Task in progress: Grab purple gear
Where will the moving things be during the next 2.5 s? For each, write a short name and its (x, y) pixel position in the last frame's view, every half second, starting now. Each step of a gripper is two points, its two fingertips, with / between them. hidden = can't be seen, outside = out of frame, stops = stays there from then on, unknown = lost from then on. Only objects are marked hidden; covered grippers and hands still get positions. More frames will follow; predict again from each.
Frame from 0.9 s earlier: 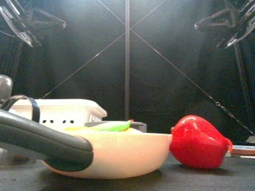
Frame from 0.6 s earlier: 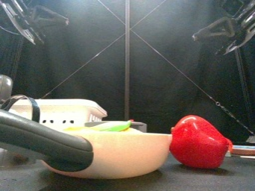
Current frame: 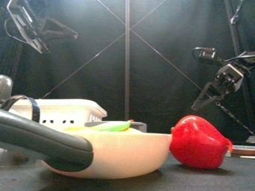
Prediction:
right gripper: (192, 108)/(196, 111) (194, 121)/(202, 123) (189, 128)/(201, 131) (187, 136)/(200, 139) (186, 140)/(200, 143) (187, 139)/(197, 142)

